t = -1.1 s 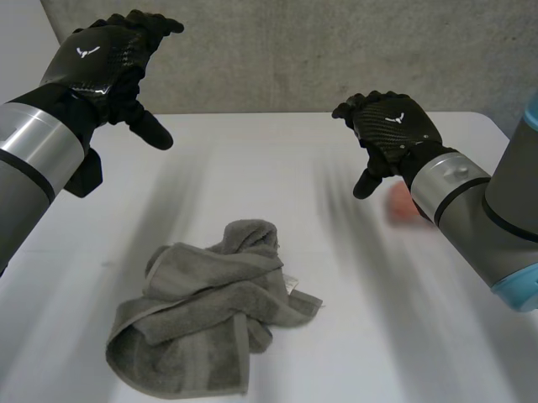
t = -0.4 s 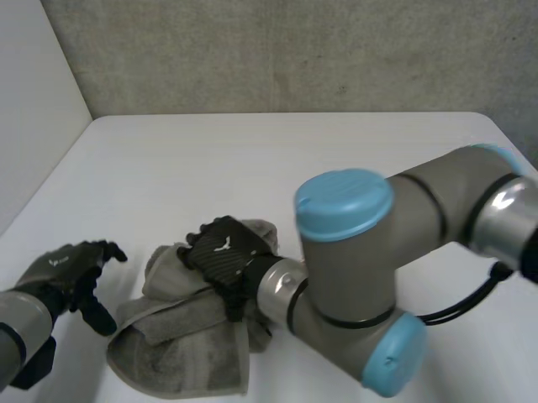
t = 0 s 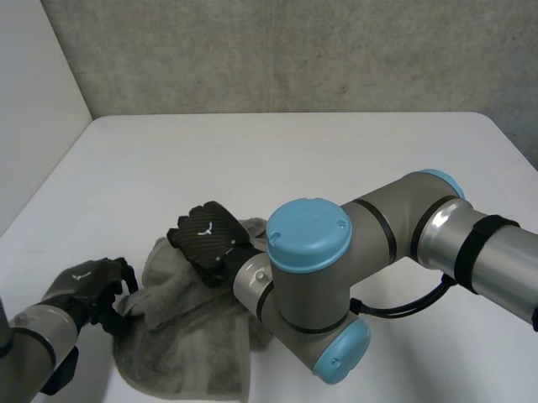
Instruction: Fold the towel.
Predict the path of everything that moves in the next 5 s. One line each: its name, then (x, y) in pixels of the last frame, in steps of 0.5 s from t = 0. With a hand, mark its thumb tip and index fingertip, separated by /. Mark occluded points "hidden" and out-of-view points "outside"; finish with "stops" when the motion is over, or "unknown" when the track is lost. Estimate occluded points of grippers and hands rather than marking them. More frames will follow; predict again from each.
gray towel: (203, 308) (187, 198) (266, 231) (260, 244) (255, 257) (253, 240) (266, 108) (276, 98) (285, 171) (290, 215) (290, 216)
left hand: (124, 329)/(134, 293) (134, 136)/(142, 99) (220, 250)/(244, 212) (224, 227)/(246, 191) (228, 205)/(248, 171) (231, 186)/(250, 155) outside outside outside (173, 259)/(196, 210) (178, 255)/(197, 223)
right hand: (202, 275)/(171, 241) (284, 97)/(274, 67) (334, 263)/(312, 219) (336, 254)/(322, 219) (339, 246)/(332, 219) (341, 239)/(340, 218) outside outside outside (455, 228)/(446, 200) (454, 234)/(444, 206)

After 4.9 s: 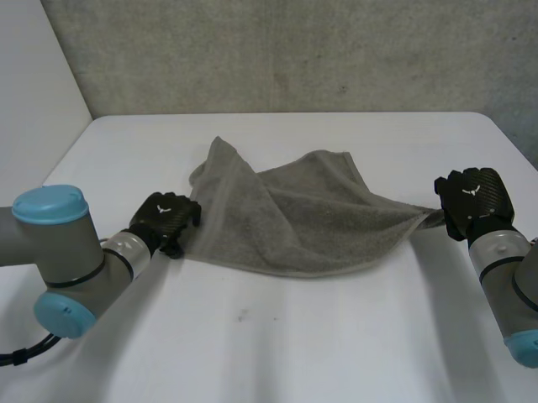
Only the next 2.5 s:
gray towel: (290, 216) (290, 216) (290, 217) (290, 216) (291, 213) (288, 200)
left hand: (178, 254)/(197, 222) (177, 259)/(198, 225) (177, 261)/(198, 227) (179, 251)/(195, 225) (166, 224)/(179, 207) (123, 193)/(134, 173)
right hand: (454, 233)/(444, 206) (453, 237)/(442, 209) (451, 240)/(441, 212) (451, 242)/(440, 214) (455, 237)/(445, 209) (473, 214)/(462, 186)

